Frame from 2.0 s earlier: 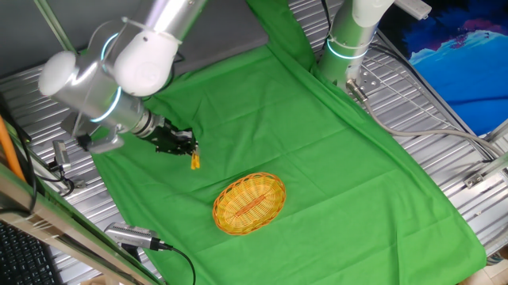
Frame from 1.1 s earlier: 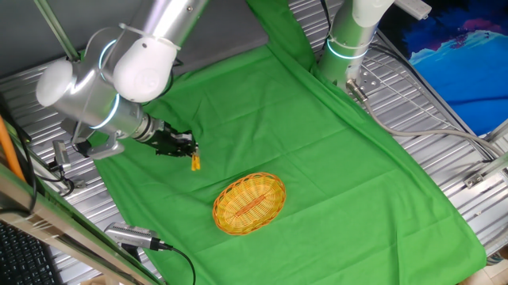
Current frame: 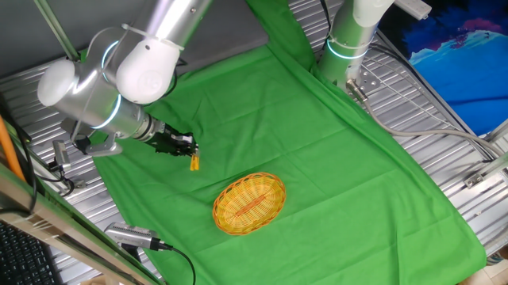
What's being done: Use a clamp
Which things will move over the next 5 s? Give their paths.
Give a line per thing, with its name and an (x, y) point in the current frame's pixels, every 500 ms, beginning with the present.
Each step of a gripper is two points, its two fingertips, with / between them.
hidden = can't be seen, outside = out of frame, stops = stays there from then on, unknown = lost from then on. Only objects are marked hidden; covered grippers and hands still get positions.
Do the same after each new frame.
yellow clothespin clamp: (194, 162) (194, 162) (194, 162) (197, 163) (202, 166) (206, 169) (213, 173) (218, 174) stops
gripper: (198, 154)/(194, 155) (198, 154)/(195, 155) (197, 154)/(194, 155) (198, 154)/(195, 155) (200, 156)/(197, 156) (214, 165)/(211, 166) (217, 166)/(214, 166) (222, 166)/(219, 166) stops

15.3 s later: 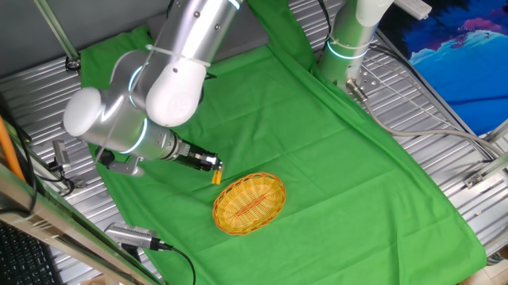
yellow clothespin clamp: (217, 176) (217, 176) (217, 176) (206, 174) (191, 174) (190, 174) (199, 173) (210, 172) (220, 172) stops
gripper: (221, 168)/(218, 167) (222, 167)/(219, 167) (221, 168)/(218, 167) (216, 164)/(213, 164) (191, 166)/(188, 166) (190, 166)/(187, 165) (195, 166)/(192, 166) (217, 165)/(214, 164) (226, 164)/(223, 164) stops

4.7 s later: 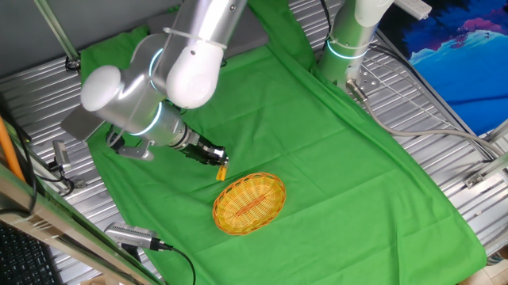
yellow clothespin clamp: (222, 172) (222, 172) (221, 172) (221, 172) (223, 172) (244, 162) (251, 163) (259, 165) (264, 166) stops
gripper: (226, 164)/(223, 164) (226, 165)/(223, 165) (225, 166)/(222, 165) (226, 165)/(223, 164) (231, 163)/(228, 162) (253, 152)/(251, 151) (260, 156)/(257, 155) (266, 158)/(264, 157) (271, 159)/(269, 158) stops

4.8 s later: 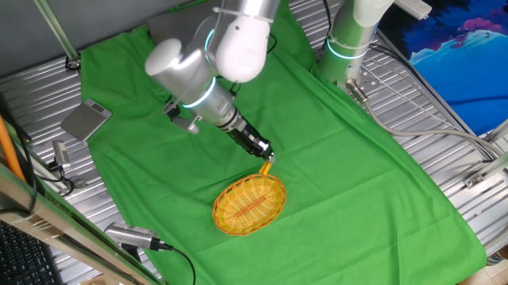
yellow clothespin clamp: (266, 168) (267, 168) (268, 168) (268, 167) (265, 167) (263, 167) (260, 168) (258, 168) stops
gripper: (273, 160)/(270, 159) (274, 160)/(272, 159) (275, 160)/(272, 159) (275, 160)/(272, 159) (273, 161)/(270, 159) (269, 161)/(266, 160) (267, 161)/(264, 160) (264, 161)/(261, 159) stops

